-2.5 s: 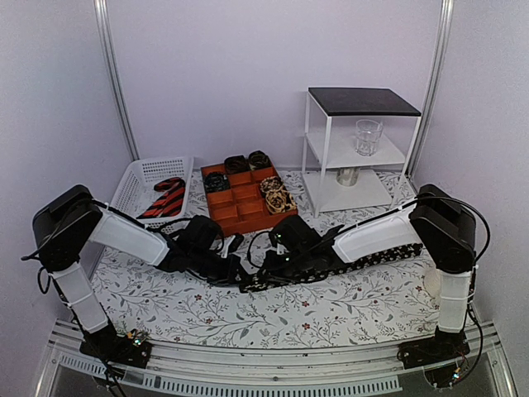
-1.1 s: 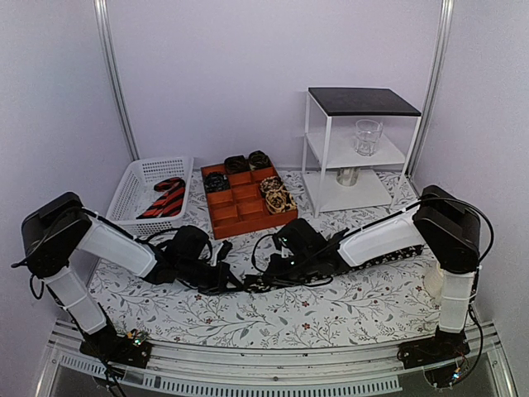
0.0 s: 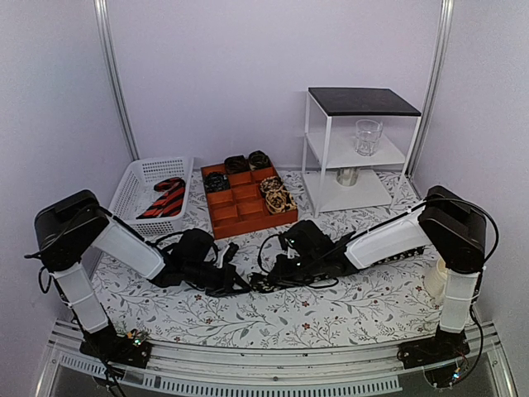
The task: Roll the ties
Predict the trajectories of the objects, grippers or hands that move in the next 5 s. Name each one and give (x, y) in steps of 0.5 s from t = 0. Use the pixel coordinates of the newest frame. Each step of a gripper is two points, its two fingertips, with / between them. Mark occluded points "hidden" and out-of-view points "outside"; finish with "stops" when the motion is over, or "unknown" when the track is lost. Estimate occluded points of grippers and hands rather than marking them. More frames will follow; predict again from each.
robot's left gripper: (250, 290)/(250, 290) (255, 286)/(255, 285) (260, 280)/(260, 280) (265, 280)/(265, 280) (270, 278)/(270, 278) (279, 277)/(279, 277) (281, 279)/(281, 279) (274, 278)/(274, 278) (251, 292)/(251, 292) (261, 291)/(261, 291) (263, 289)/(263, 289)
robot's right gripper: (269, 277)/(272, 278) (271, 275)/(275, 275) (274, 278)/(276, 278) (279, 279)/(280, 279) (287, 277)/(288, 277) (294, 262)/(302, 265) (292, 267)/(299, 269) (290, 275)/(294, 276) (281, 278)/(286, 279) stops

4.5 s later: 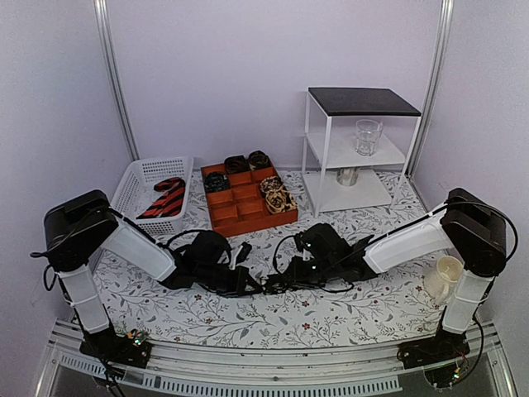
black floral tie: (336, 269) (337, 269) (338, 269) (340, 268) (342, 267) (345, 267) (347, 266) (348, 266) (348, 267) (347, 268) (343, 272)
robot's left gripper: (261, 291)/(261, 291) (263, 289)/(263, 289) (267, 286)/(267, 286) (270, 282)/(270, 282) (280, 272)/(280, 272) (287, 271)/(287, 271) (296, 271)/(296, 271) (302, 272)/(303, 272) (290, 272)/(299, 276) (285, 268)/(299, 285) (277, 276)/(286, 286)
robot's right gripper: (282, 278)/(287, 279) (285, 277)/(289, 278) (286, 276)/(291, 277) (288, 274)/(292, 275) (293, 273)/(296, 274) (303, 274)/(306, 275) (315, 257)/(324, 260) (312, 257)/(323, 261) (311, 267)/(316, 269) (311, 273)/(316, 276) (308, 278)/(313, 280)

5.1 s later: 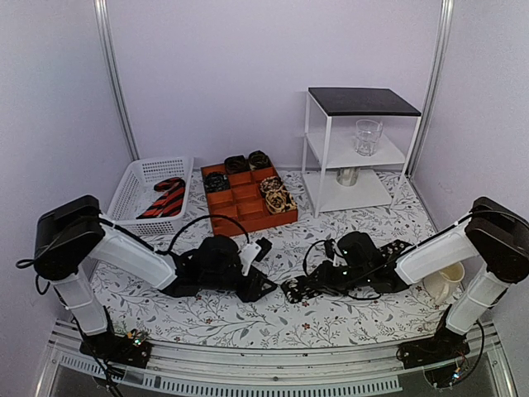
black floral tie: (342, 273) (342, 273) (342, 273) (342, 273) (340, 274) (337, 276) (337, 277) (337, 277) (337, 277) (337, 278) (334, 281)
robot's left gripper: (266, 279)/(276, 288) (279, 280)/(293, 299) (290, 285)/(299, 300) (291, 286)/(295, 299) (273, 282)/(283, 300) (259, 281)/(266, 285) (285, 278)/(287, 278) (294, 295)/(295, 295) (295, 295)/(296, 296) (294, 294)/(296, 295) (260, 276)/(263, 277)
robot's right gripper: (304, 282)/(309, 285) (303, 283)/(308, 285) (303, 283)/(308, 285) (302, 285)/(307, 287) (300, 287)/(305, 290) (300, 288)/(305, 291) (300, 291)/(305, 294) (301, 292)/(306, 295) (304, 288)/(310, 291) (302, 292)/(306, 293) (297, 294)/(300, 295)

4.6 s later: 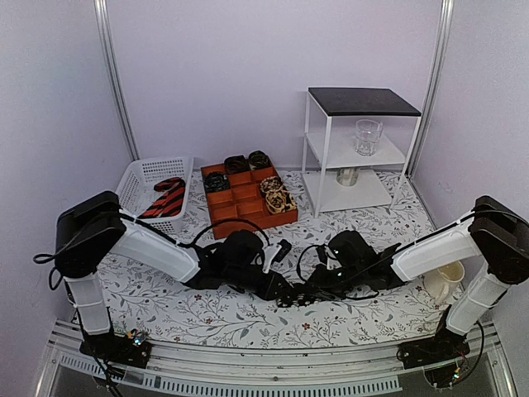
black floral tie: (337, 278) (333, 281) (332, 282) (333, 282) (335, 281) (338, 280) (340, 279) (344, 278) (348, 277) (348, 278) (342, 280)
robot's left gripper: (290, 290)/(292, 291) (257, 287)/(258, 288) (265, 302)/(266, 302) (272, 303)/(272, 303) (279, 297)/(279, 297) (286, 292)/(286, 292) (289, 290)/(290, 290) (296, 286)/(296, 286) (307, 282)/(307, 282) (313, 284)/(314, 284) (293, 275)/(299, 276)
robot's right gripper: (301, 291)/(304, 292) (296, 294)/(300, 295) (297, 293)/(300, 294) (297, 292)/(300, 294) (298, 293)/(301, 294) (302, 290)/(304, 291) (302, 289)/(303, 290) (310, 282)/(313, 283) (326, 271)/(335, 276) (320, 276)/(333, 280) (314, 289)/(323, 292)

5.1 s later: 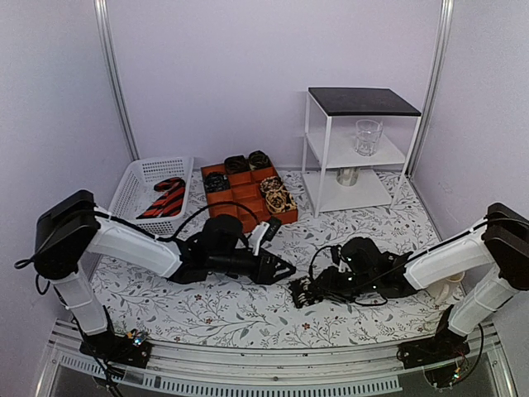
black floral tie: (341, 280) (323, 276) stops
robot's left gripper: (287, 267)/(295, 272) (265, 273)/(279, 299) (273, 272)/(283, 298) (281, 277)/(286, 298) (283, 284)/(285, 295) (284, 286)/(285, 298) (278, 282)/(281, 302) (257, 292)/(259, 296) (273, 295)/(273, 295) (277, 296)/(277, 297) (267, 300)/(267, 300)
robot's right gripper: (309, 288)/(317, 292) (290, 283)/(298, 287) (290, 283)/(298, 287) (290, 283)/(298, 287) (291, 282)/(299, 287) (296, 278)/(306, 283) (295, 284)/(300, 286) stops

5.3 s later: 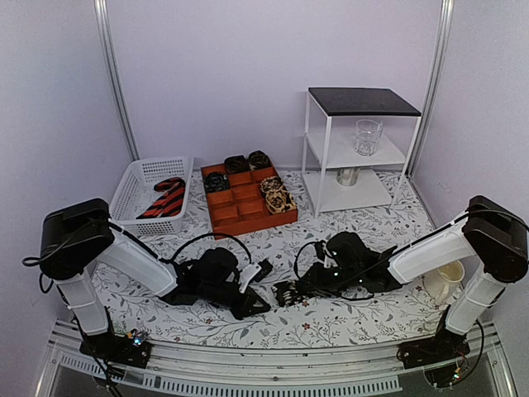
black floral tie: (321, 280) (321, 280) (322, 280) (324, 279) (325, 279) (326, 279) (327, 279) (329, 278) (330, 278) (332, 277) (335, 276)
robot's left gripper: (269, 309)/(269, 309) (278, 305)/(278, 305) (286, 298)/(286, 299) (290, 296)/(290, 296) (291, 294)/(291, 294) (291, 293)/(292, 294) (293, 290)/(293, 291) (293, 288)/(294, 289) (296, 286)/(296, 286) (301, 286)/(302, 287) (302, 288)/(303, 289)
robot's right gripper: (297, 286)/(301, 288) (297, 286)/(303, 289) (300, 286)/(304, 287) (306, 284)/(308, 285) (307, 283)/(307, 283) (305, 283)/(305, 283) (308, 282)/(309, 282) (315, 279)/(315, 279) (312, 281)/(313, 281) (316, 287)/(316, 287) (328, 285)/(328, 285)

